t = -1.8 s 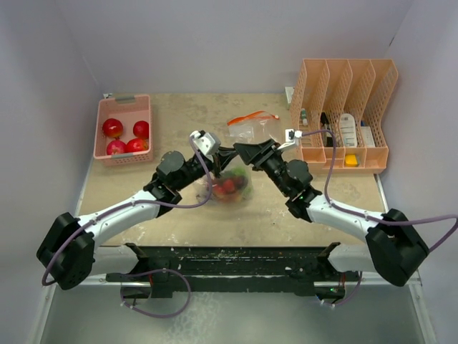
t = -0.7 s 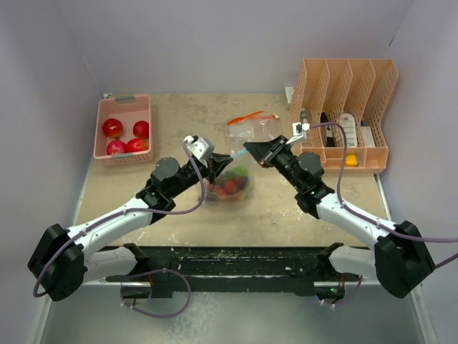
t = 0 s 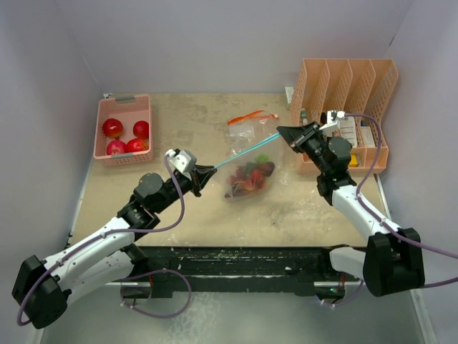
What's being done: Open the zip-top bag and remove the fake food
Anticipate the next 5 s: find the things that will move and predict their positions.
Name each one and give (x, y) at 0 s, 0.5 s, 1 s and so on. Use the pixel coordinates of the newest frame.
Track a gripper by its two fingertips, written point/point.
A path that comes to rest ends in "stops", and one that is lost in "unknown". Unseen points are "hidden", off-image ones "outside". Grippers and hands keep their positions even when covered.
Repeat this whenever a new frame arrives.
clear bag with blue zipper: (248, 170) (251, 162) (251, 159) (253, 160) (257, 160) (259, 161) (260, 161) (261, 163) (260, 165) (257, 164) (227, 159)
bunch of small red fruit: (247, 181) (253, 175) (255, 172) (254, 173) (256, 173) (258, 173) (259, 173) (259, 175) (258, 177) (256, 177) (254, 176)
dark red fruit: (266, 168) (270, 160) (270, 158) (271, 159) (274, 160) hidden hidden hidden hidden hidden hidden
green fake grapes: (258, 161) (261, 155) (263, 152) (263, 153) (265, 153) hidden hidden hidden hidden hidden hidden
dark purple fruit: (232, 193) (241, 189) (245, 187) (243, 188) (244, 189) (245, 188) (245, 188) (245, 189) (244, 190) stops
robot's left gripper: (215, 167)/(215, 167) (212, 170)/(212, 170) (220, 167)/(220, 167) (220, 166)/(220, 166) (224, 165)/(224, 165) (232, 170)/(232, 170) (233, 172)/(233, 172) (227, 164)/(239, 179) (241, 142)/(255, 158) (251, 158)/(251, 158) (210, 140)/(210, 140)
robot's right gripper: (280, 126)/(280, 126) (280, 125)/(280, 125) (260, 118)/(260, 118) (265, 120)/(279, 122) (285, 138)/(300, 143) (268, 142)/(278, 145) (264, 146)/(266, 147) (266, 146)/(266, 146) (267, 152)/(267, 152) (267, 156)/(267, 156) (219, 145)/(219, 145)

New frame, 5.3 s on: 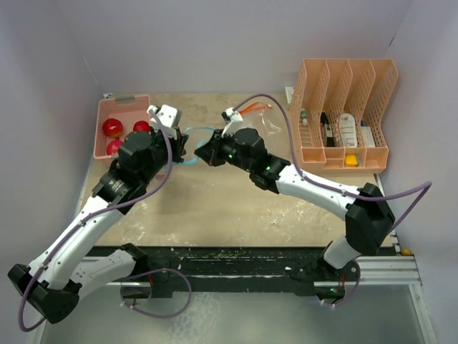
clear bag with blue zipper: (177, 154) (211, 179) (214, 181) (213, 182) (211, 183) (210, 184) (211, 184) (212, 184) (211, 188) stops
dark red fruit: hidden (220, 181) (221, 181) (220, 181) (219, 182) hidden hidden (230, 176) (237, 171) (224, 141) (216, 152)
robot's left gripper: (188, 135)/(188, 135) (215, 173)/(215, 173) (222, 169)/(222, 169) (223, 171)/(223, 171) (215, 170)/(215, 170) (218, 171)/(218, 171) (218, 171)/(218, 171) (216, 170)/(222, 172) (208, 166)/(229, 175) (151, 160)/(176, 155) (135, 149)/(159, 143)
robot's right gripper: (197, 150)/(197, 150) (240, 184)/(240, 184) (244, 167)/(246, 167) (224, 180)/(225, 180) (206, 177)/(219, 175) (207, 184)/(210, 183) (215, 178)/(221, 177) (226, 172)/(233, 171) (235, 169)/(242, 168) (221, 139)/(229, 137) (212, 154)/(219, 152)

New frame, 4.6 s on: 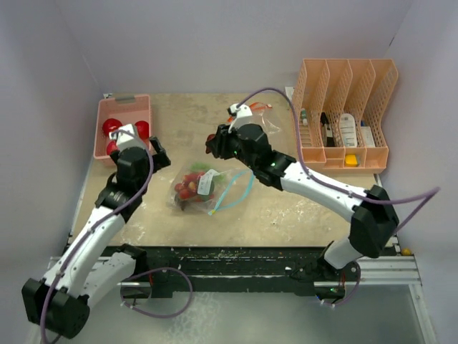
dark red fruit: (212, 143) (218, 155) (223, 159) (229, 162) (233, 157) (227, 147) (222, 140) hidden hidden (174, 147) (176, 146)
pink basket: (124, 129) (124, 129) (124, 126) (124, 123) (133, 127) (145, 131) (154, 134) stops
robot's left gripper: (138, 158)/(163, 150) (133, 152)/(155, 146) (147, 149)/(159, 145) (145, 126)/(164, 121) (160, 137)/(164, 136) (183, 142)/(193, 140) (153, 126)/(177, 120) (131, 162)/(153, 150) (133, 162)/(155, 150) (161, 166)/(173, 159) (168, 170)/(171, 167)
robot's right gripper: (209, 142)/(216, 140) (215, 154)/(222, 152) (226, 160)/(233, 158) (227, 161)/(234, 159) (231, 155)/(239, 153) (235, 145)/(243, 144) (206, 133)/(213, 131) (171, 141)/(178, 139) (171, 141)/(187, 134) (194, 141)/(206, 136) (209, 150)/(219, 147)

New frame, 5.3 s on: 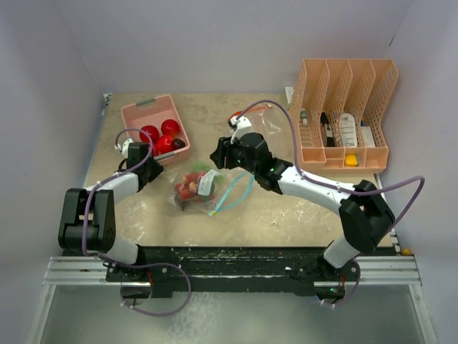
clear bag with blue zipper: (210, 189) (210, 189) (210, 189) (208, 188) (213, 189) (232, 184) (257, 182) (268, 194) (252, 201) (254, 201) (257, 200)
bunch of small red fruit: (190, 187) (190, 187) (190, 187) (189, 186) (195, 189) (219, 192) (257, 197) (282, 203) (261, 204) (264, 204) (267, 203)
green fake grapes: (206, 173) (206, 173) (206, 173) (206, 173) (212, 175) (233, 179) (253, 182) hidden hidden hidden hidden
dark purple fruit: (182, 204) (182, 204) (182, 204) (182, 204) (187, 205) (212, 209) (254, 214) (288, 219) (277, 218) (279, 217) hidden
robot's left gripper: (157, 171)/(161, 167) (139, 163)/(154, 148) (153, 158)/(171, 146) (157, 165)/(177, 155) (157, 167)/(177, 158) (158, 167)/(177, 158) (160, 169)/(179, 161) (171, 167)/(188, 162) (215, 185)/(223, 186) (234, 200)/(242, 201) (241, 200)/(254, 203)
robot's right gripper: (211, 155)/(222, 152) (242, 172)/(248, 170) (248, 189)/(261, 189) (232, 188)/(236, 189) (238, 187)/(241, 187) (240, 194)/(240, 194) (269, 166)/(269, 166) (246, 182)/(246, 182) (231, 180)/(231, 180) (231, 182)/(231, 182) (235, 181)/(235, 181)

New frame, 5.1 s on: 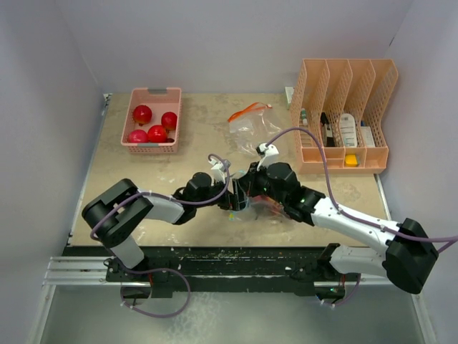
clear bag with blue zipper: (258, 200) (258, 201) (258, 203) (258, 202) (259, 202) (257, 201) (251, 199) (248, 202) (245, 212) (241, 204) (240, 203)
bunch of small red fruit: (268, 203) (268, 203) (270, 203) hidden hidden (255, 202) (240, 198) (234, 197) (231, 197) (228, 190) (228, 191)
dark purple fruit: hidden hidden hidden hidden hidden hidden hidden (266, 215) (258, 229) (248, 227) (246, 226)
robot's left gripper: (242, 200)/(255, 203) (253, 200)/(257, 201) (257, 199)/(261, 200) (256, 199)/(267, 201) (257, 202)/(263, 204) (248, 200)/(254, 203) (230, 196)/(237, 199) (228, 186)/(236, 188) (224, 183)/(233, 185) (216, 176)/(224, 178) (213, 178)/(222, 180)
robot's right gripper: (236, 181)/(236, 181) (237, 181)/(237, 181) (237, 186)/(237, 186) (237, 185)/(237, 185) (240, 186)/(240, 186) (248, 184)/(248, 184) (248, 183)/(248, 183) (234, 192)/(234, 192) (231, 193)/(231, 193) (228, 196)/(246, 191) (255, 193)/(274, 193)

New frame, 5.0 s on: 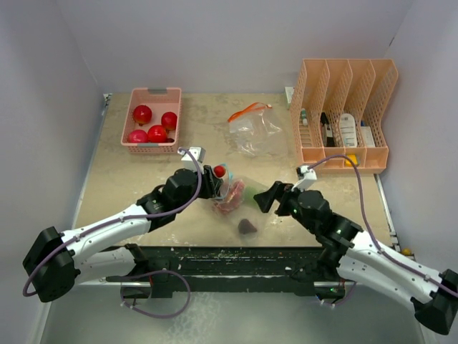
bunch of small red fruit: (228, 191) (224, 192) (219, 192) (204, 186) (190, 191) (181, 173) (168, 140) (153, 106) (157, 112) (156, 111) (153, 108)
green fake grapes: (253, 196) (253, 196) (251, 195) (252, 192) (255, 192) (253, 189) (252, 188) (251, 188) (252, 188) (252, 186) (251, 183)
dark purple fruit: (246, 226) (243, 226) (246, 222) (255, 215) (263, 215) (259, 215) (257, 214) (256, 214) (256, 214) (251, 212) (243, 209)
robot's left gripper: (213, 179)/(222, 180) (208, 181)/(217, 182) (204, 181)/(212, 182) (192, 180)/(201, 180) (180, 177)/(190, 177) (175, 147)/(185, 147) (147, 120)/(157, 117) (139, 84)/(148, 80) (137, 92)/(158, 82) (164, 131)/(183, 127) (179, 179)/(192, 178)
robot's right gripper: (255, 196)/(273, 196) (250, 221)/(261, 222) (258, 212)/(258, 212) (274, 202)/(274, 202) (281, 196)/(281, 196) (276, 195)/(276, 195) (274, 194)/(274, 194) (273, 194)/(273, 194) (274, 194)/(274, 194) (274, 194)/(274, 194) (272, 184)/(272, 184)

